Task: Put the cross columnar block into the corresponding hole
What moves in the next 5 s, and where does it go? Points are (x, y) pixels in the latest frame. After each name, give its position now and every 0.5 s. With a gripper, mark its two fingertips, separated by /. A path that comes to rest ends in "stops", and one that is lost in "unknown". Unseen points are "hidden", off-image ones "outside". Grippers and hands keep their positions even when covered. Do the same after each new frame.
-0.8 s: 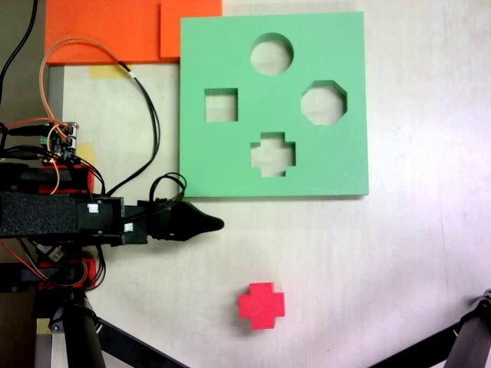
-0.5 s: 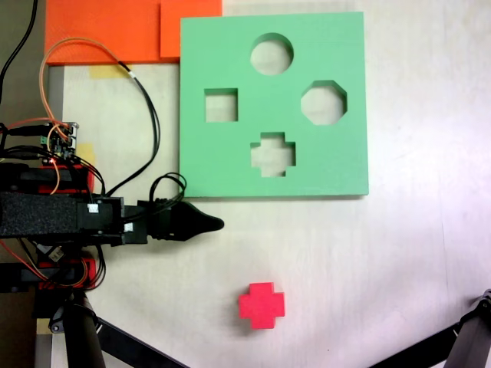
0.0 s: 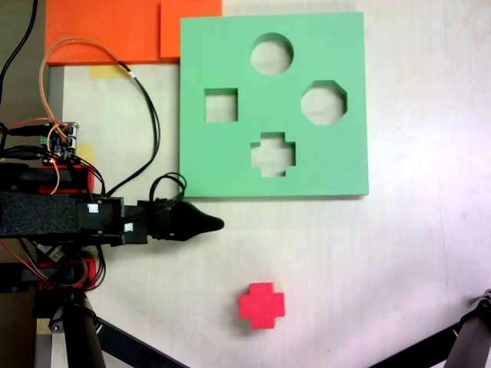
red cross-shaped block: (262, 306) (262, 306) (262, 306) (262, 306) (262, 306) (262, 306) hidden (276, 253) (272, 167) (271, 150) (271, 148)
gripper: (225, 221)/(204, 218) (226, 254)/(213, 225) (247, 268)/(234, 228) (269, 317)/(257, 268) (277, 343)/(260, 278) (273, 335)/(259, 282) (268, 331)/(257, 285) (289, 269)/(275, 225) (281, 180)/(263, 140) (283, 168)/(268, 127) (282, 166)/(267, 127)

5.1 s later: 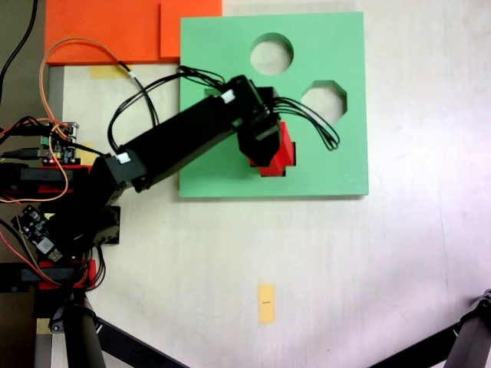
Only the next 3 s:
gripper: (282, 167)/(267, 127) (282, 166)/(267, 128) (290, 187)/(264, 125) (254, 176)/(211, 126) (242, 234)/(214, 213) (229, 222)/(211, 222) (225, 224)/(203, 224)

